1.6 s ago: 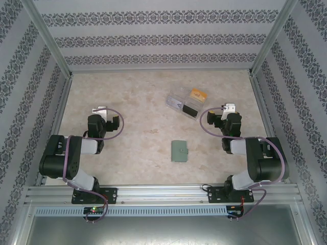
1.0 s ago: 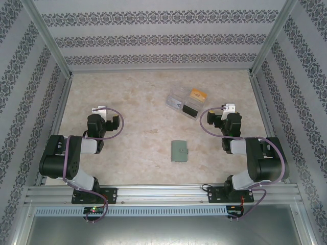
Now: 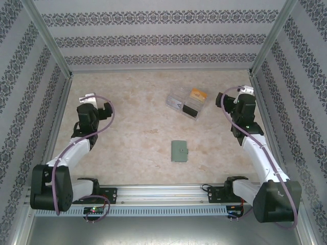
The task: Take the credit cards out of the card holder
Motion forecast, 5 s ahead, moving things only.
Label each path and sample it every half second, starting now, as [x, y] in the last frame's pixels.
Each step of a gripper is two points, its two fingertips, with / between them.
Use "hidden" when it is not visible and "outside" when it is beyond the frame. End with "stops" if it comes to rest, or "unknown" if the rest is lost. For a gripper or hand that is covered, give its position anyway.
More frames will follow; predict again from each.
green card holder: [179, 151] [179, 151] [179, 151] [177, 144] [176, 146] [172, 144] [167, 140] [161, 136] stops
robot's left gripper: [88, 105]/[106, 103] [88, 108]/[106, 103] [87, 111]/[105, 107] [88, 112]/[106, 107] [92, 112]/[109, 107] [94, 112]/[111, 106] [101, 113]/[116, 106] [117, 118]/[130, 111] [140, 131]/[151, 124] [148, 137]/[156, 131] [153, 136]/[158, 132]
robot's right gripper: [222, 95]/[241, 100] [186, 129]/[203, 130] [170, 146]/[183, 144] [168, 143]/[179, 142] [156, 131]/[170, 129] [173, 150]/[187, 148] [166, 146]/[176, 146] [160, 136]/[172, 136] [168, 137]/[176, 137] stops

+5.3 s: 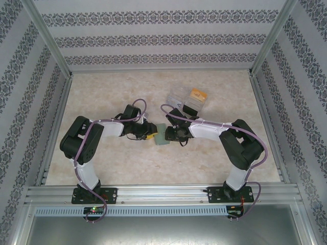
robot's right gripper: [169, 137]/[176, 138] [166, 131]/[173, 131] [163, 131]/[169, 131] [165, 132]/[170, 132] [174, 131]/[178, 131] [163, 130]/[168, 130] [163, 130]/[167, 130] [166, 130]/[167, 130] [169, 129]/[169, 129] [180, 133]/[180, 133] [170, 131]/[175, 132]

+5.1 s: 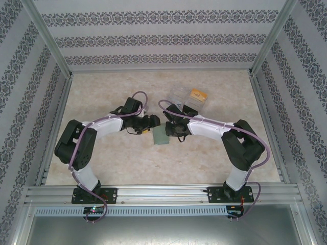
green card holder: [161, 134] [158, 132] [150, 133] [151, 132] [156, 133] stops
robot's left gripper: [150, 129]/[160, 125] [128, 117]/[143, 111] [115, 115]/[131, 109] [118, 118]/[134, 114] [150, 119]/[158, 118] [162, 122]/[164, 122] [163, 125]/[163, 125] [158, 123]/[161, 122] [143, 131]/[150, 129] [146, 134]/[151, 132] [147, 134]/[152, 132]
robot's right gripper: [170, 131]/[174, 132] [170, 129]/[171, 129] [150, 125]/[151, 125] [170, 123]/[170, 123] [178, 130]/[178, 130] [176, 125]/[180, 125] [169, 126]/[171, 126] [170, 135]/[171, 135] stops

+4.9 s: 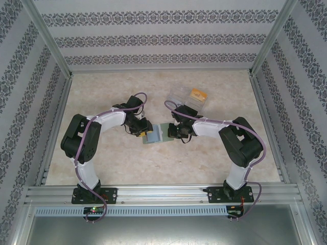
black credit card: hidden [152, 133] [152, 133] [152, 133] [152, 133] [153, 133] [154, 133] [156, 132] [159, 132] [162, 133] [162, 133]
robot's left gripper: [146, 134]/[151, 132] [152, 132]/[157, 130] [162, 126]/[168, 124] [162, 125]/[167, 123] [138, 127]/[144, 124] [141, 129]/[147, 125] [145, 134]/[150, 131] [149, 133]/[153, 131] [160, 129]/[164, 126] [156, 126]/[161, 123] [155, 131]/[160, 128]
robot's right gripper: [170, 135]/[171, 135] [170, 135]/[171, 135] [170, 128]/[173, 129] [170, 130]/[171, 131] [154, 129]/[159, 129] [157, 135]/[161, 135] [158, 135]/[161, 135] [158, 134]/[161, 134] [167, 124]/[171, 124] [167, 128]/[170, 128] [164, 131]/[167, 131]

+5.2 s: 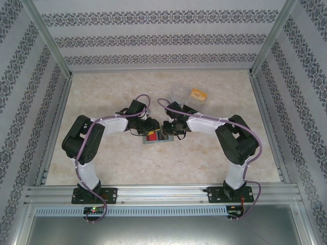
black credit card: [162, 133] [162, 133] [162, 132] [161, 132] [154, 127] [153, 112] [157, 106] [166, 104] [180, 102] [187, 104] [190, 108]
robot's left gripper: [155, 131]/[159, 129] [155, 132]/[159, 129] [157, 132]/[161, 130] [158, 132]/[159, 131] [150, 126]/[150, 126] [150, 110]/[150, 110] [154, 104]/[154, 104] [147, 110]/[152, 105] [111, 115]/[127, 110] [103, 117]/[121, 113] [103, 117]/[121, 113]
robot's right gripper: [165, 132]/[168, 132] [166, 133]/[168, 133] [165, 132]/[167, 133] [165, 132]/[167, 133] [164, 131]/[168, 131] [158, 109]/[165, 112] [157, 101]/[160, 103] [161, 103]/[161, 103] [180, 101]/[180, 101] [187, 101]/[187, 101] [187, 105]/[187, 105]

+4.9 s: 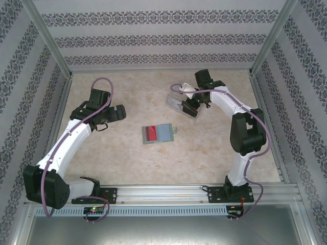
robot's left gripper: [103, 117]/[121, 113] [103, 117]/[121, 113] [104, 117]/[123, 113] [112, 123]/[129, 118] [124, 126]/[137, 120] [137, 130]/[143, 127] [145, 130]/[147, 129] [145, 131]/[147, 130] [145, 131]/[147, 130] [145, 131]/[147, 129] [148, 130]/[149, 129]
robot's right gripper: [187, 104]/[188, 104] [189, 107]/[190, 106] [186, 107]/[190, 103] [168, 113]/[177, 109] [153, 126]/[160, 127] [154, 126]/[158, 127] [154, 127]/[157, 128] [154, 127]/[157, 128] [154, 126]/[155, 127] [157, 126]/[157, 126] [157, 125]/[157, 125]

